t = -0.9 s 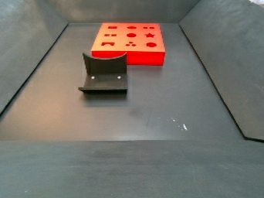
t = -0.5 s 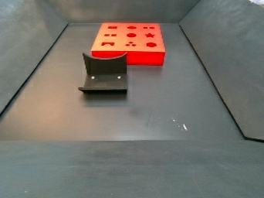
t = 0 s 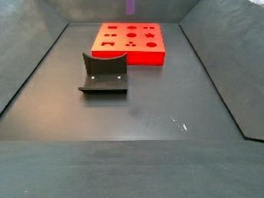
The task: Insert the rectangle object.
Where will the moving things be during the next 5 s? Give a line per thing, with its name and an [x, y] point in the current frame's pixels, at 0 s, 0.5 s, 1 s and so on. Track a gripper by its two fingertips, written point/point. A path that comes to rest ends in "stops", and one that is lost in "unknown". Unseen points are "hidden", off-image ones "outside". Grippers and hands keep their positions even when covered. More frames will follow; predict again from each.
purple rectangular peg: [130, 2] [130, 5] [128, 7] [123, 10] [119, 8] [116, 8] [116, 8] [114, 11] [110, 11] [110, 12] [111, 14]
robot gripper: outside outside outside [125, 5]/[122, 3] [120, 3]/[119, 1] [116, 2]/[117, 0] [116, 3]/[117, 1] [114, 6]/[114, 4] [109, 7]/[110, 5] [109, 8]/[110, 6] [110, 11]/[111, 8]

